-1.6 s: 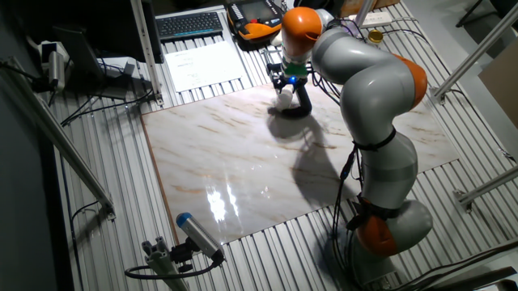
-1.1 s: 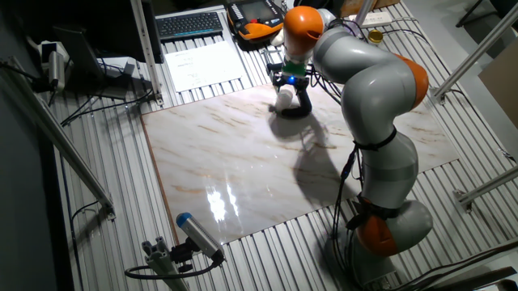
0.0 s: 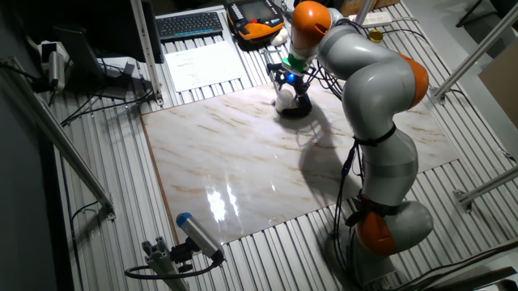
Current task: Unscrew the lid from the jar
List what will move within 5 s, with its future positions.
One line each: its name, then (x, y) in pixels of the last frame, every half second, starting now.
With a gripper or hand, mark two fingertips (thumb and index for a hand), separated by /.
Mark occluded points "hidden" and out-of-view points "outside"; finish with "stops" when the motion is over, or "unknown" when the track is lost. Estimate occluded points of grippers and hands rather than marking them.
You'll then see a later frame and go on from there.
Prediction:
gripper: (280, 89)/(294, 97) (281, 88)/(293, 98) (280, 85)/(294, 99) (282, 85)/(292, 100) (283, 84)/(290, 101) (285, 84)/(289, 101) (286, 84)/(287, 101) stops

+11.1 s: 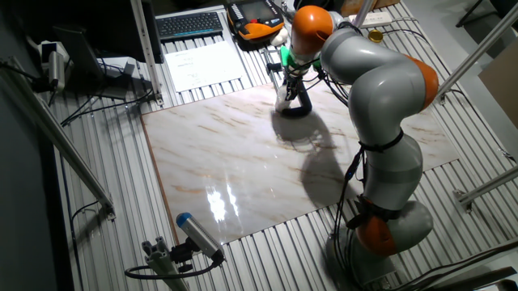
translucent white round jar lid: (284, 95) (283, 94) (282, 94) (285, 92) (289, 88) (293, 87) (297, 88) (302, 89) (306, 89) (310, 88) (314, 87)
gripper: (284, 86)/(286, 98) (283, 86)/(286, 99) (279, 88)/(283, 100) (282, 85)/(288, 97) (288, 81)/(296, 92) (288, 81)/(298, 91) (292, 82)/(303, 91) (296, 85)/(307, 94) (298, 86)/(310, 95) (302, 85)/(315, 92) (305, 86)/(319, 91)

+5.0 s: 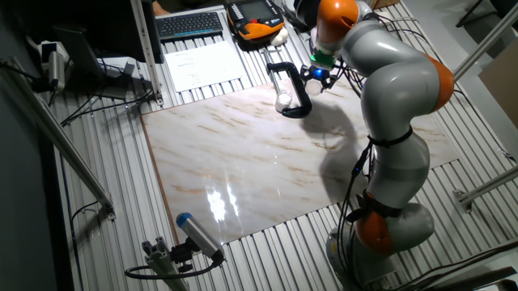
translucent white round jar lid: (314, 87) (317, 88) (319, 90) (321, 91) (322, 93) (324, 95) (324, 97) (324, 99) (323, 101) (322, 103) (322, 106)
gripper: (305, 86)/(319, 91) (307, 87)/(321, 90) (309, 89)/(323, 90) (312, 91)/(326, 91) (313, 92)/(327, 92) (314, 94)/(328, 94) (315, 96)/(329, 95) (314, 98)/(327, 98) (314, 100)/(327, 99) (313, 101)/(326, 101) (313, 104)/(326, 103)

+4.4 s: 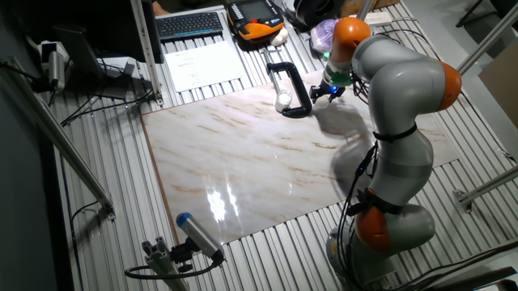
translucent white round jar lid: (322, 103) (322, 105) (322, 107) (322, 108) (322, 110) (323, 111) stops

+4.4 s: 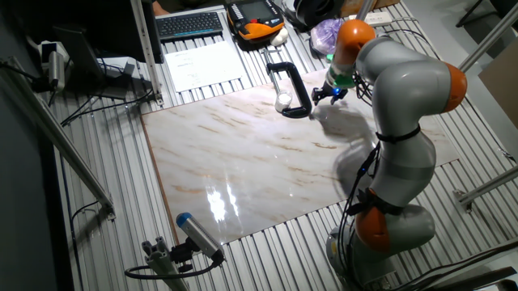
human hand: (164, 11)/(168, 13) (164, 11)/(168, 13) (164, 11)/(168, 13) (164, 11)/(168, 13) (164, 11)/(168, 13) (164, 11)/(168, 13) (164, 11)/(168, 13) (166, 10)/(171, 12) (172, 9)/(175, 12) (192, 6)/(191, 12) (203, 7)/(206, 16)
gripper: (314, 103)/(329, 103) (315, 99)/(323, 99) (310, 93)/(310, 93) (303, 94)/(303, 94) (299, 95)/(299, 95) (296, 92)/(296, 92) (295, 91)/(295, 91) (291, 88)/(291, 88) (289, 88)/(289, 88) stops

